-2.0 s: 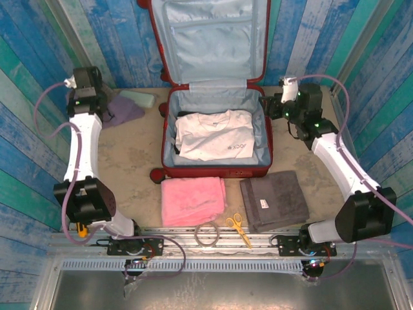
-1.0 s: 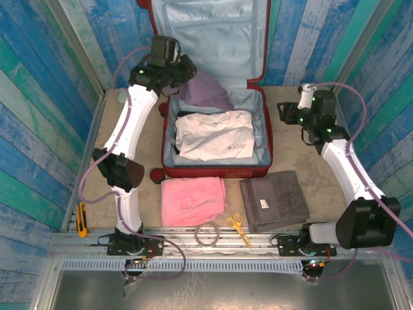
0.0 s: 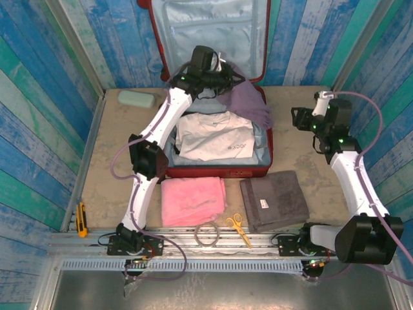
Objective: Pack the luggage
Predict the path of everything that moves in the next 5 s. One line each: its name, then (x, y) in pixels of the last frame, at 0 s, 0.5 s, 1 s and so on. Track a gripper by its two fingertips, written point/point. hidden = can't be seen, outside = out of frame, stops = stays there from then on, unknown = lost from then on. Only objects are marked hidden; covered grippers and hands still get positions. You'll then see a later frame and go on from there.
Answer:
purple folded cloth: (244, 99) (246, 102) (242, 111) (234, 120) (225, 126) (220, 130) stops
robot's left gripper: (242, 81)/(244, 80) (247, 84)/(248, 83) (240, 94)/(242, 93) (222, 111)/(224, 110) (207, 121)/(209, 120) (183, 126)/(203, 122) (173, 112)/(190, 104) (187, 111)/(201, 104) (184, 107)/(198, 103) (183, 113)/(197, 111) (183, 113)/(198, 110)
robot's right gripper: (293, 109)/(308, 111) (295, 110)/(310, 112) (295, 110)/(310, 112) (291, 112)/(306, 114) (279, 110)/(293, 111) (257, 106)/(272, 106) (243, 106)/(257, 105) (243, 113)/(257, 112) (246, 121)/(260, 120) (247, 123)/(262, 122) (248, 124)/(263, 123)

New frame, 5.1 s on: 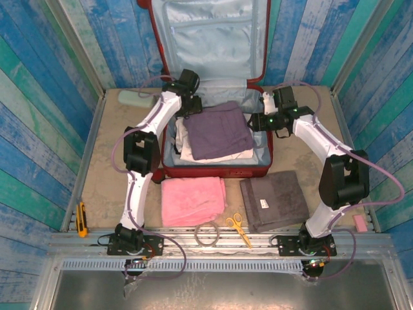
gray folded towel: (274, 201) (274, 201) (274, 201) (274, 201) (274, 201) (274, 201) (274, 201) (277, 199) (281, 196) (294, 160) (280, 139)
robot's left gripper: (184, 113)/(198, 111) (195, 113)/(197, 113) (201, 110)/(203, 110) (191, 93)/(204, 96) (179, 102)/(200, 104) (186, 109)/(206, 112) (187, 124)/(206, 126) (187, 123)/(205, 125) (186, 122)/(205, 125) (185, 116)/(204, 119) (181, 110)/(202, 112)
robot's right gripper: (248, 124)/(263, 123) (249, 126)/(263, 124) (249, 125)/(264, 124) (250, 124)/(265, 123) (260, 128)/(278, 128) (290, 161)/(308, 171) (285, 176)/(303, 190) (278, 182)/(294, 190) (293, 175)/(294, 176) (299, 134)/(302, 134) (278, 126)/(281, 124)

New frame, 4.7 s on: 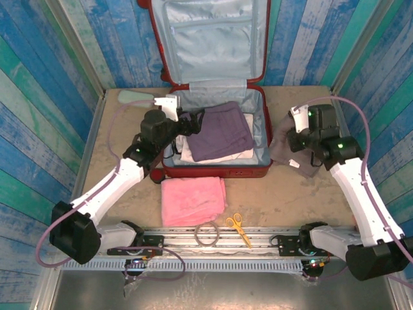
gray folded towel: (296, 145) (268, 135) (255, 138) (246, 137) (241, 133) (240, 132) (240, 133) stops
robot's left gripper: (183, 109)/(203, 111) (180, 111)/(202, 113) (179, 112)/(201, 114) (178, 117)/(200, 119) (176, 118)/(198, 120) (194, 111)/(213, 111) (218, 104)/(232, 102) (224, 116)/(236, 114) (214, 115)/(228, 114) (214, 111)/(225, 108) (223, 135)/(229, 133)
robot's right gripper: (291, 132)/(293, 131) (269, 124)/(271, 121) (251, 127)/(252, 124) (235, 124)/(236, 122) (222, 108)/(232, 93) (252, 101)/(257, 99) (259, 131)/(260, 130) (256, 142)/(259, 142) (259, 125)/(268, 123) (244, 115)/(250, 114) (241, 125)/(245, 124)

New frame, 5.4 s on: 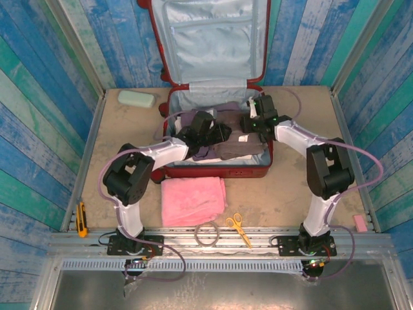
pink folded towel: (192, 201) (192, 201) (192, 201) (192, 201) (190, 199) (186, 182) (190, 158) (191, 140) (189, 135) (190, 132) (191, 132)
robot's left gripper: (220, 133)/(230, 130) (166, 126)/(190, 120) (153, 192)/(173, 181) (162, 200)/(179, 188) (172, 198)/(179, 193) (176, 171)/(176, 170) (189, 165)/(197, 159) (167, 160)/(181, 151) (150, 158)/(170, 148) (141, 135)/(161, 125) (175, 113)/(183, 110)
robot's right gripper: (241, 123)/(251, 122) (245, 119)/(263, 116) (225, 189)/(240, 185) (213, 200)/(229, 198) (201, 201)/(211, 199) (197, 167)/(197, 166) (206, 128)/(207, 127) (195, 124)/(195, 123) (186, 121)/(187, 108) (192, 110)/(198, 92) (193, 103)/(203, 87)

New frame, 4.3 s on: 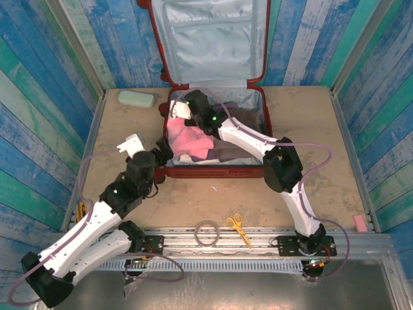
robot's left gripper: (144, 148)/(165, 138) (160, 115)/(173, 109) (182, 119)/(189, 117) (187, 123)/(191, 121) (186, 137)/(187, 136) (186, 143)/(190, 141) (177, 92)/(183, 90) (189, 115)/(191, 114) (189, 117)/(192, 116) (174, 117)/(181, 114) (176, 141)/(180, 140)
robot's right gripper: (189, 114)/(193, 96) (194, 107)/(203, 89) (197, 101)/(203, 92) (194, 105)/(196, 103) (204, 111)/(205, 110) (203, 112)/(207, 109) (200, 103)/(207, 96) (198, 139)/(201, 135) (199, 141)/(203, 137) (201, 145)/(206, 139) (198, 118)/(204, 113)

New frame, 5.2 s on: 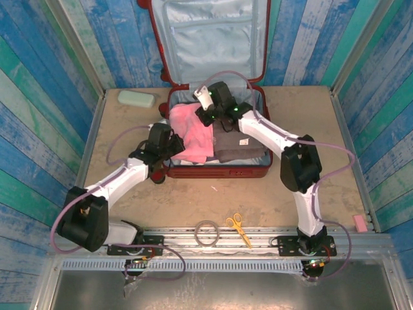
red hard-shell suitcase: (214, 88) (214, 88) (214, 88) (214, 88) (214, 88) (214, 103) (212, 120) (205, 123) (203, 123) (209, 123) (230, 122)
robot's left gripper: (179, 142)/(182, 140) (181, 147)/(183, 146) (164, 125)/(181, 119) (203, 181)/(217, 187) (216, 178)/(229, 185) (223, 176)/(234, 181) (231, 187)/(242, 200) (153, 109)/(175, 107) (126, 109)/(137, 106) (136, 129)/(145, 126) (172, 152)/(181, 151)
robot's right gripper: (196, 113)/(201, 109) (198, 121)/(202, 117) (214, 79)/(226, 68) (256, 41)/(267, 36) (262, 33)/(263, 33) (269, 74)/(274, 72) (278, 145)/(292, 147) (255, 151)/(267, 151) (234, 161)/(245, 156) (220, 196)/(227, 187) (239, 169)/(246, 166)

